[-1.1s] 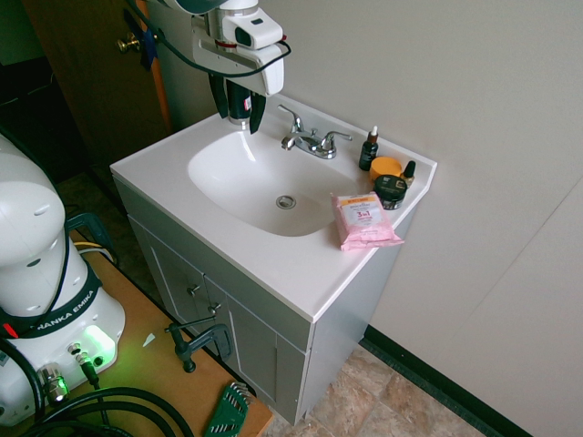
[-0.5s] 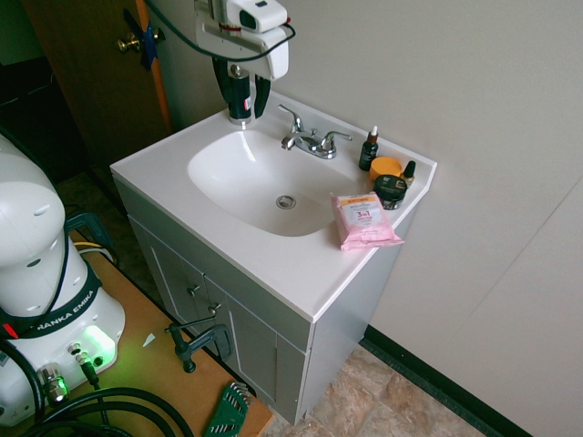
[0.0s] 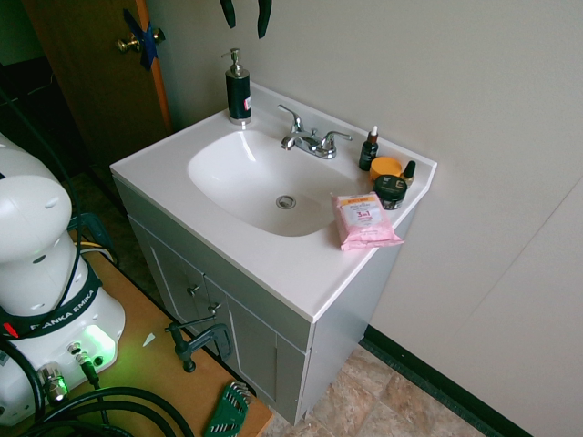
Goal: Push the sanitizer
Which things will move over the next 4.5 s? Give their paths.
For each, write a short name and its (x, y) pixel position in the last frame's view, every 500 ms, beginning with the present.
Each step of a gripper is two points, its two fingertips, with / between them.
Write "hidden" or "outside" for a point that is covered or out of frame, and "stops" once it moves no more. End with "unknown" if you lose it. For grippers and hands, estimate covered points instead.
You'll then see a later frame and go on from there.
gripper: (265, 36)/(237, 25) (257, 20)/(230, 11) (254, 22)/(233, 15) (242, 27)/(234, 25) (233, 37)/(233, 37) (235, 43)/(235, 43) (235, 47)/(235, 47) (235, 53)/(235, 53) (241, 31)/(241, 31) (261, 53)/(261, 53)

